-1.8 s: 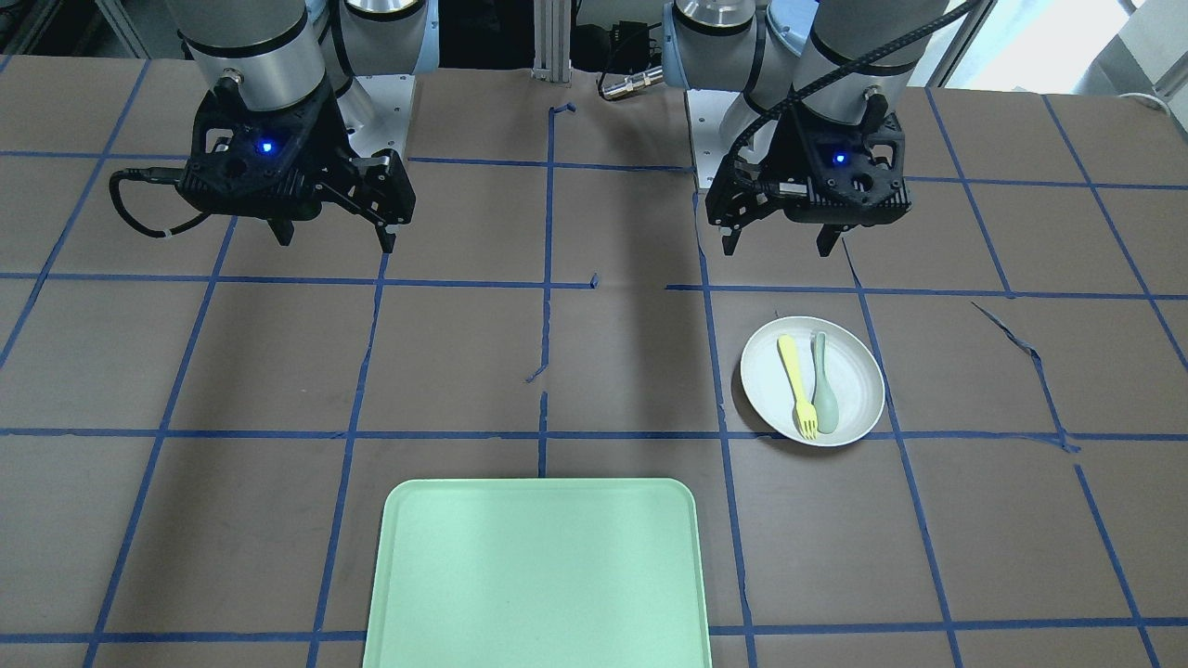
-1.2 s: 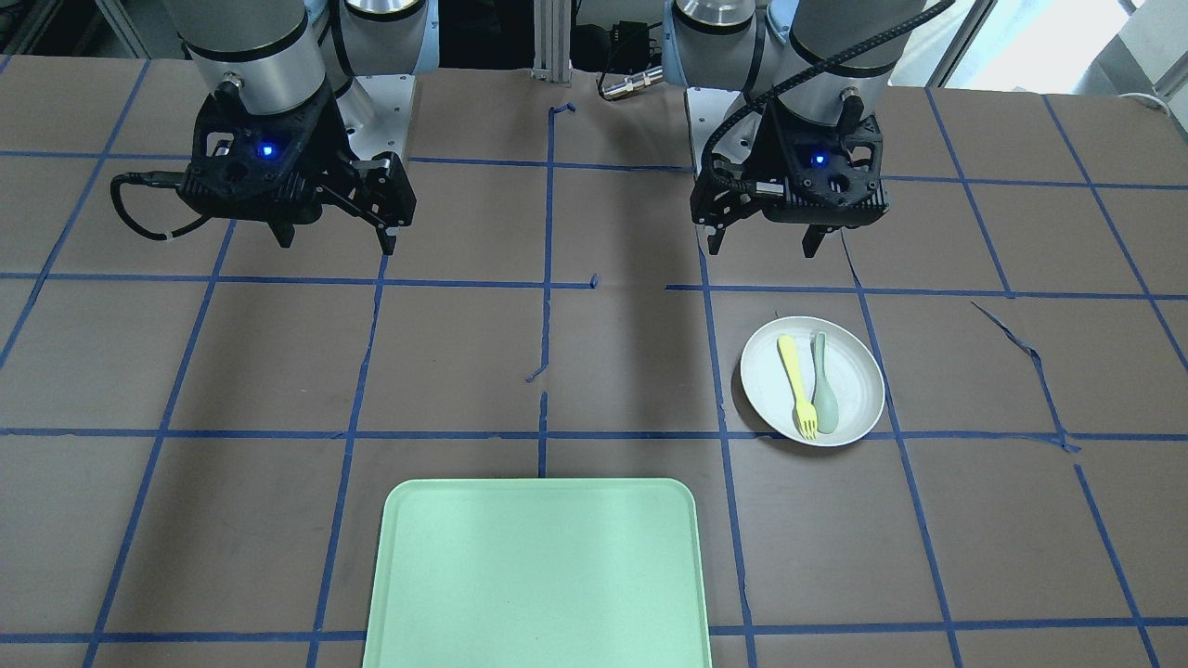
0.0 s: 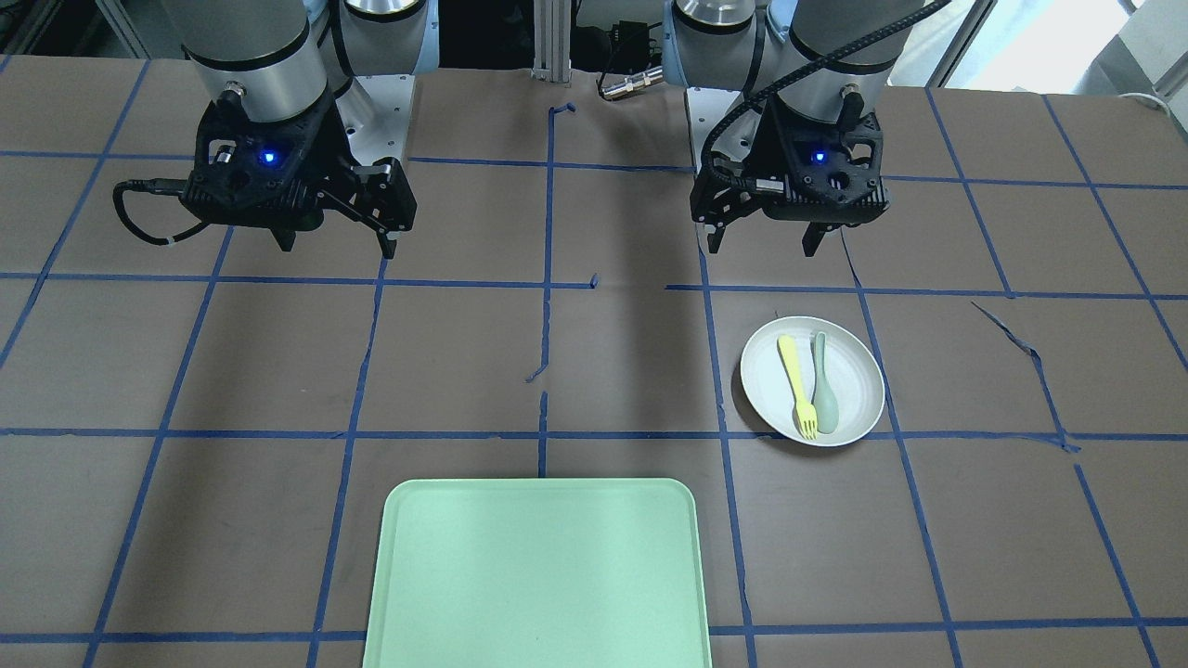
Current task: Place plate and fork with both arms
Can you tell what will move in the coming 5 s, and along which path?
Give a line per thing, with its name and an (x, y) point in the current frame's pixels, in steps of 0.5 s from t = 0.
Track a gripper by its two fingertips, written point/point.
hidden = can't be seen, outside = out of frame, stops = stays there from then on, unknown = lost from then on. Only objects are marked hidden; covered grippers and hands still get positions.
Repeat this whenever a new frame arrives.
white round plate: (813, 380) (813, 380) (813, 380) (813, 380) (813, 380) (813, 380) (813, 380) (813, 380) (813, 380) (804, 389) (784, 407)
yellow plastic fork: (798, 386) (798, 386) (798, 386) (798, 386) (798, 386) (798, 386) (798, 386) (798, 386) (798, 386) (789, 395) (769, 412)
pale green spoon: (824, 384) (824, 384) (824, 384) (824, 384) (824, 384) (824, 384) (824, 384) (824, 384) (824, 384) (816, 392) (798, 408)
robot's left gripper: (803, 249)/(716, 246) (802, 249)/(716, 247) (803, 249)/(716, 247) (803, 249)/(716, 247) (803, 249)/(716, 247) (803, 249)/(716, 246) (803, 249)/(717, 246) (850, 283)/(770, 284) (907, 344)/(843, 344) (902, 364)/(853, 365) (877, 378)/(866, 379)

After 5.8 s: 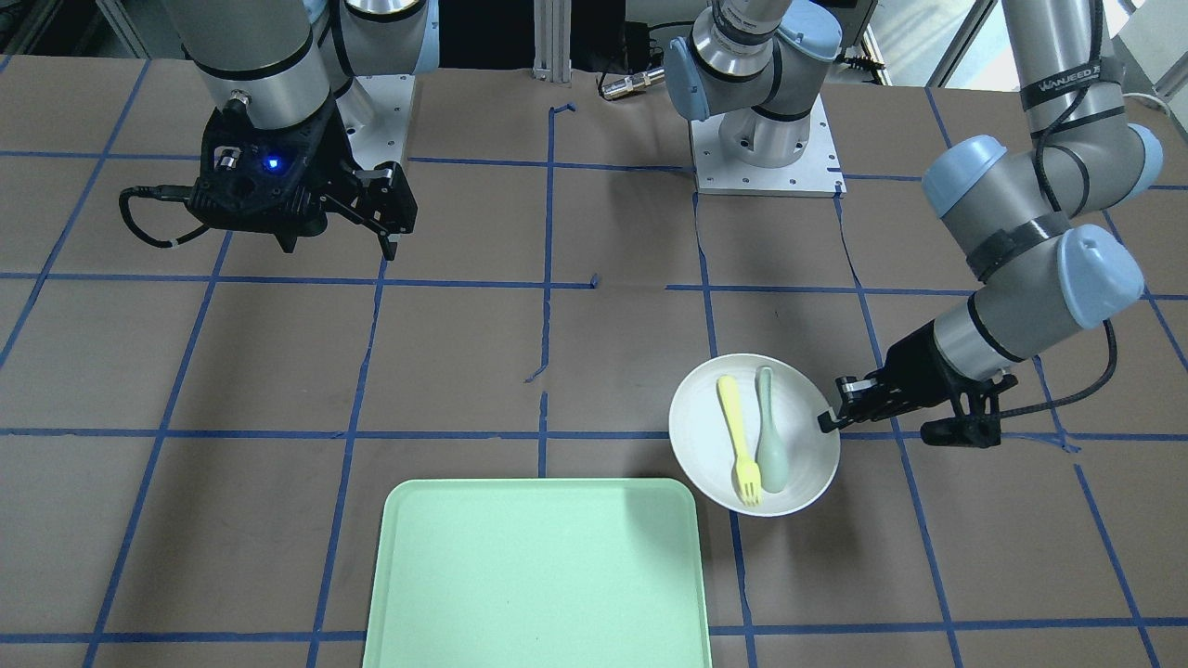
white round plate: (754, 434) (657, 503) (561, 571) (542, 584) stops
yellow plastic fork: (739, 440) (646, 509) (553, 578) (535, 592) stops
pale green spoon: (770, 432) (677, 501) (585, 569) (566, 583) stops
robot's left gripper: (821, 428)/(819, 428) (685, 534)/(682, 533) (626, 581)/(622, 580) (672, 573)/(618, 571) (789, 427)/(705, 426) (818, 291)/(728, 289) (814, 277)/(724, 274) (811, 282)/(722, 279) stops
robot's right gripper: (390, 256)/(298, 249) (391, 257)/(299, 250) (390, 257)/(298, 250) (389, 258)/(297, 250) (389, 258)/(297, 250) (387, 260)/(295, 253) (427, 359)/(334, 357) (512, 536)/(434, 531) (532, 571)/(479, 565) (543, 569)/(496, 564) (551, 567)/(507, 563)

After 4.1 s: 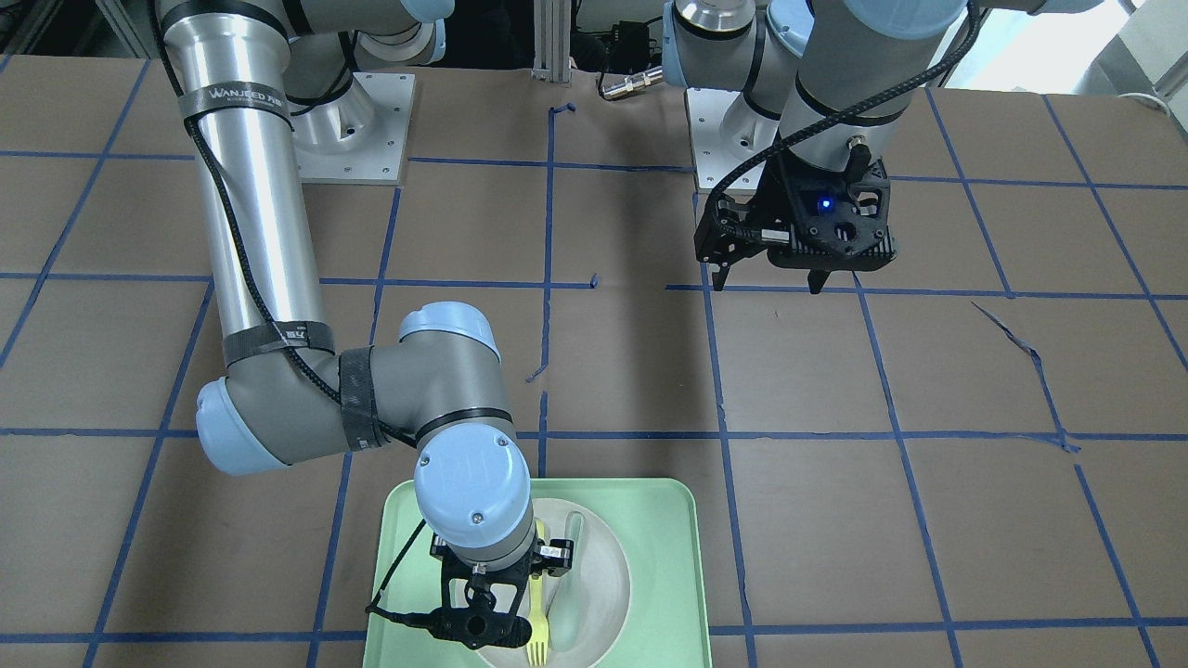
yellow plastic fork: (535, 592) (535, 592) (535, 592) (529, 592) (523, 592) (521, 592) (519, 592) (517, 592) (516, 592) (493, 589) (463, 585)
robot's right gripper: (536, 570)/(488, 564) (543, 569)/(497, 564) (552, 566)/(509, 562) (549, 563)/(512, 560) (536, 563)/(521, 562) (529, 562)/(514, 561) (518, 560)/(503, 559) (531, 565)/(511, 563) (535, 570)/(515, 567) (530, 568)/(515, 566) (497, 573)/(481, 572)

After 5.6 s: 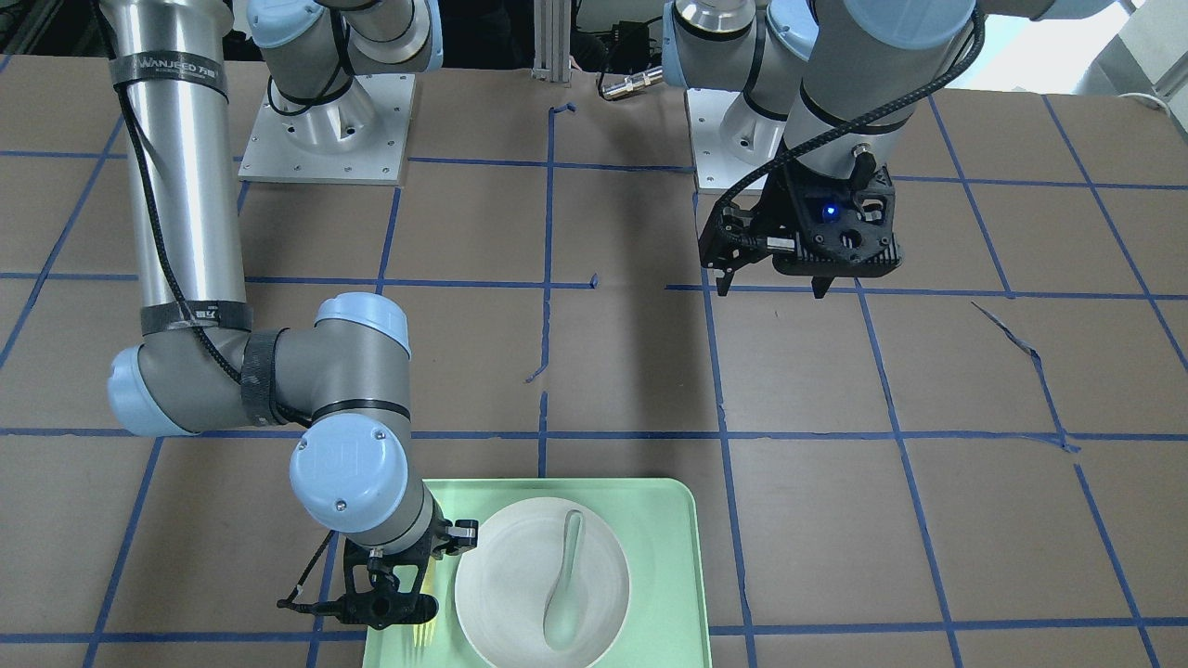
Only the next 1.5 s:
robot's right gripper: (441, 552)/(425, 552) (440, 555)/(421, 555) (413, 437)/(332, 435) (378, 281)/(289, 277)

